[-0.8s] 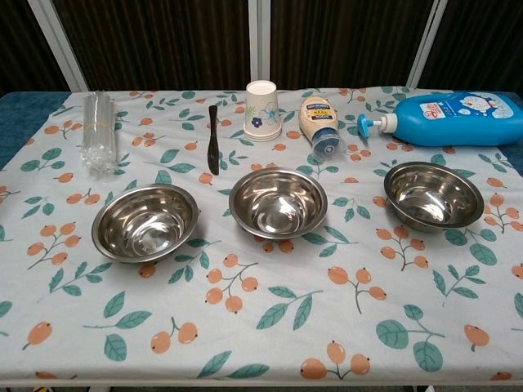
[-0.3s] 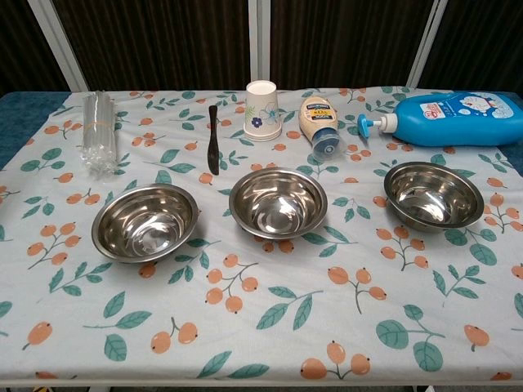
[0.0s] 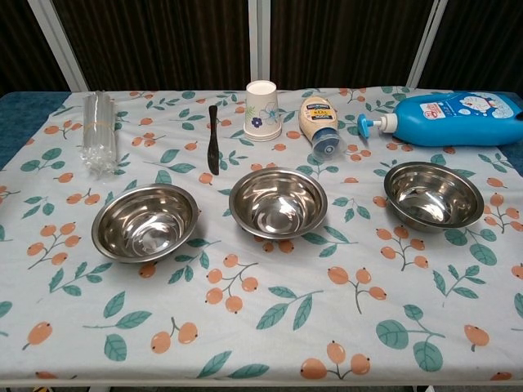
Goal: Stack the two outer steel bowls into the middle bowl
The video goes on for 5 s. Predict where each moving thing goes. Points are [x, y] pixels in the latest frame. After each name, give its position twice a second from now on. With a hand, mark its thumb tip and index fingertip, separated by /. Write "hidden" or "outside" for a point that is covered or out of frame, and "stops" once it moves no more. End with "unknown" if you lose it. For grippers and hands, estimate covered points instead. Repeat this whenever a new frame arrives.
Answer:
steel bowl: [433, 197] [433, 197] [433, 197] [433, 197] [434, 195] [424, 178] [352, 164] [282, 176] [275, 200] stops
right robot hand: outside [484, 237]/[473, 193] [454, 241]/[447, 204] [442, 243]/[439, 215] [437, 236]/[446, 222] [423, 218]/[437, 210] [355, 207]/[369, 198] [297, 216]/[308, 206] [314, 224]/[293, 183] [393, 171]/[360, 105] outside

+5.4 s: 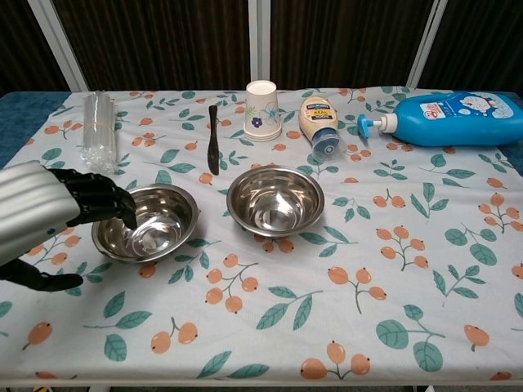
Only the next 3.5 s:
steel bowl: [145, 223] [145, 223] [148, 225] [153, 224] [181, 193] [244, 175] [276, 189] [276, 198]
left robot hand: [82, 280]/[133, 228] [103, 274]/[144, 237] [115, 271]/[136, 252] [123, 265]/[129, 255] [149, 240]/[157, 228] [209, 220]/[218, 209] [225, 211]/[242, 192] [186, 171]/[229, 130]

